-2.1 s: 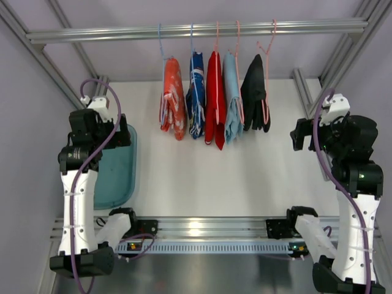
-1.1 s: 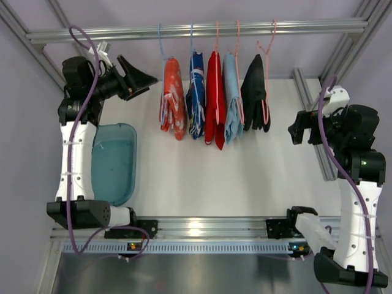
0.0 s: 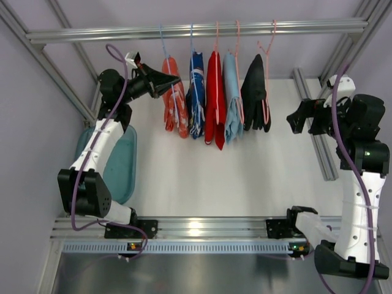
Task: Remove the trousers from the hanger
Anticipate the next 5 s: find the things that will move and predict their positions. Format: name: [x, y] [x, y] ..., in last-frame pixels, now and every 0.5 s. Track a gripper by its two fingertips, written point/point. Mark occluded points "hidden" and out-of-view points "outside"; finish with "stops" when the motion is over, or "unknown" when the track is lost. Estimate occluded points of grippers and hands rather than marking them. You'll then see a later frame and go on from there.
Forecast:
red and white trousers: [175, 98] [175, 91] [170, 100] [161, 103] [164, 106] [165, 107] [164, 107] [166, 111] [166, 122] stops
light blue hanger: [171, 77] [168, 69] [162, 88] [157, 100] [157, 105] stops
robot's left gripper: [180, 78]/[180, 78] [178, 70]/[178, 70] [173, 90]/[173, 90] [167, 107]/[167, 107] [167, 110]/[167, 110] [167, 110]/[167, 110] [167, 108]/[167, 108] [167, 109]/[167, 109] [157, 105]/[164, 110] [137, 123]/[155, 135] [146, 130]/[163, 145]
robot's right gripper: [289, 116]/[313, 114] [277, 97]/[293, 95] [269, 65]/[276, 66] [190, 76]/[194, 76] [146, 101]/[149, 101] [169, 89]/[173, 90] [156, 89]/[159, 92] [146, 87]/[148, 89] [146, 92]/[146, 92] stops

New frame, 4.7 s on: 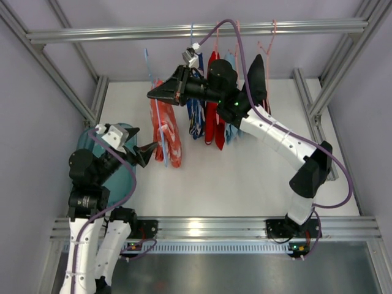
red and white trousers: [166, 124] [166, 119] [165, 117] [164, 117] [166, 117] [170, 115] [170, 113] [171, 113] [161, 117] [152, 108] [112, 101]
light blue hanger: [157, 109] [157, 105] [157, 103] [157, 103] [157, 103] [157, 102] [158, 101] [158, 100] [164, 110] [167, 119] [171, 125]
robot's left gripper: [139, 128]/[157, 142] [147, 127]/[164, 141] [157, 121]/[174, 135] [149, 129]/[166, 145] [152, 139]/[166, 155] [153, 127]/[170, 142] [150, 121]/[168, 134] [155, 110]/[170, 120] [154, 111]/[155, 111] [143, 93]/[144, 94] [99, 68]/[101, 68]
robot's right gripper: [147, 94]/[147, 94] [147, 91]/[147, 91] [147, 87]/[147, 87] [147, 88]/[147, 88] [147, 87]/[147, 87] [148, 85]/[148, 85] [149, 84]/[149, 84] [148, 84]/[148, 84] [154, 93]/[154, 93] [163, 108]/[163, 108] [167, 116]/[167, 116]

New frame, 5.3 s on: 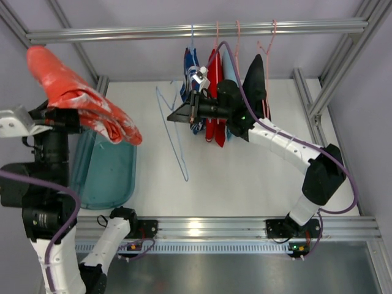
red and white trousers: [83, 98] [50, 173] [87, 165] [115, 165] [119, 163] [118, 162] stops
light blue hanger: [173, 126] [173, 137] [175, 128] [181, 125] [196, 120] [240, 116] [293, 121] [289, 117] [296, 88] [300, 71] [302, 65]
robot's left gripper: [64, 85]/[66, 85] [43, 153]/[45, 152] [85, 160]/[87, 160] [111, 153]/[115, 154] [99, 144]/[120, 145] [103, 129]/[127, 133] [107, 110]/[132, 118] [110, 110]/[135, 119] [111, 111]/[135, 120] stops
robot's right gripper: [168, 118]/[168, 118] [166, 129]/[166, 129] [168, 124]/[168, 124] [173, 123]/[173, 123] [189, 122]/[189, 122] [236, 119]/[236, 119] [291, 130]/[291, 130] [282, 109]/[282, 109] [296, 72]/[296, 72] [299, 57]/[299, 57] [303, 52]/[303, 52]

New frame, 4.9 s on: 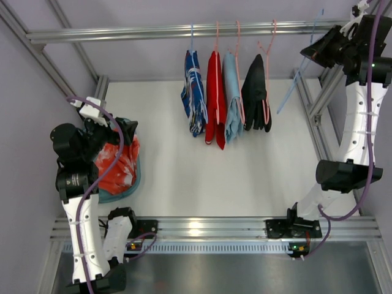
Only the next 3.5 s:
light blue hanger: [302, 65] [300, 65] [309, 71] [309, 68] [309, 69] [319, 67] [323, 69] [323, 67]
robot's left gripper: [112, 113]/[136, 122] [112, 114]/[136, 122] [111, 114]/[136, 122] [112, 115]/[136, 123] [112, 115]/[136, 122] [111, 115]/[135, 122] [111, 113]/[134, 117] [123, 114]/[142, 117]
robot's right gripper: [303, 52]/[303, 52] [303, 52]/[303, 52] [309, 63]/[317, 71] [320, 59]/[336, 66] [303, 46]/[310, 47] [312, 34]/[329, 36] [310, 35]/[333, 37] [288, 87]/[309, 81]

